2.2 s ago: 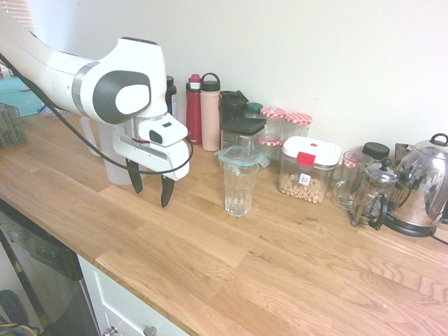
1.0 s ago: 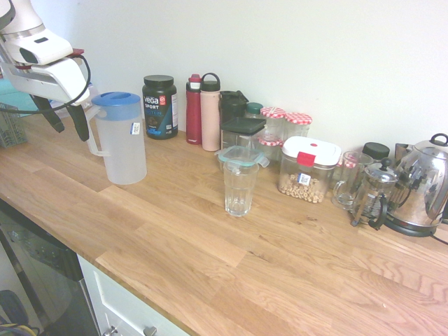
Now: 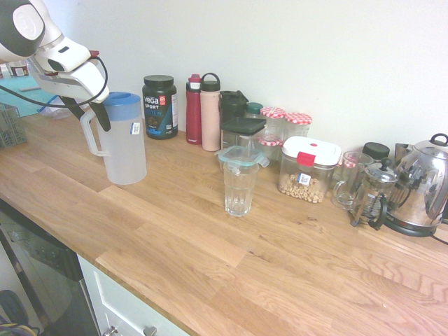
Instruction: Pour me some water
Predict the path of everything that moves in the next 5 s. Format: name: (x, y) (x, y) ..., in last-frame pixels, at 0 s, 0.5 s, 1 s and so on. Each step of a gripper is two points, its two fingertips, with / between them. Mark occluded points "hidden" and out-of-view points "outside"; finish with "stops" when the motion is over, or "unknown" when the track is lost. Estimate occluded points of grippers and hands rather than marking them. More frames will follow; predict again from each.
translucent pitcher with blue lid: (120, 138) (121, 138) (120, 137) (115, 136) (111, 141) (148, 176) (202, 196) (235, 195) (260, 191) (284, 188) (286, 180)
gripper: (113, 127)/(91, 122) (111, 129)/(98, 126) (106, 129)/(102, 128) (94, 122)/(92, 121) (98, 129)/(95, 129) (150, 170)/(146, 169) (222, 178)/(218, 178) (261, 176)/(257, 177) (284, 144)/(281, 145) (295, 138)/(292, 140) (292, 127)/(289, 128)

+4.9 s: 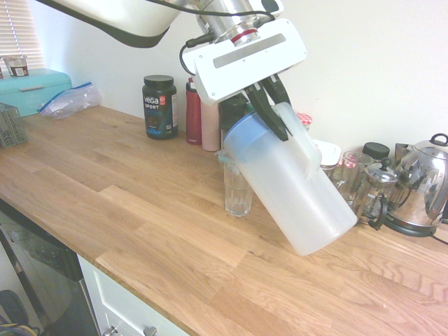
translucent pitcher with blue lid: (288, 180) (275, 181) (282, 190) (284, 186) (265, 187) (239, 191) (199, 177) (126, 141) (121, 138) (116, 134) (114, 133)
gripper: (294, 127)/(291, 129) (279, 137)/(276, 139) (288, 141)/(286, 142) (291, 139)/(289, 141) (311, 137)/(308, 139) (260, 174)/(257, 175) (229, 164)/(225, 164) (106, 126)/(103, 126) (92, 116)/(90, 115) (94, 120)/(93, 120) (101, 130)/(100, 130)

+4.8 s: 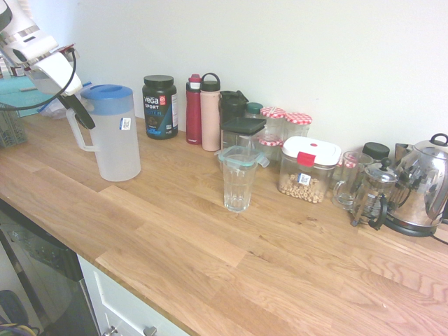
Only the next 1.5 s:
translucent pitcher with blue lid: (113, 132) (117, 133) (120, 135) (124, 136)
gripper: (95, 125)/(94, 125) (109, 130)/(108, 130) (108, 133)/(106, 132) (101, 137)/(95, 134)

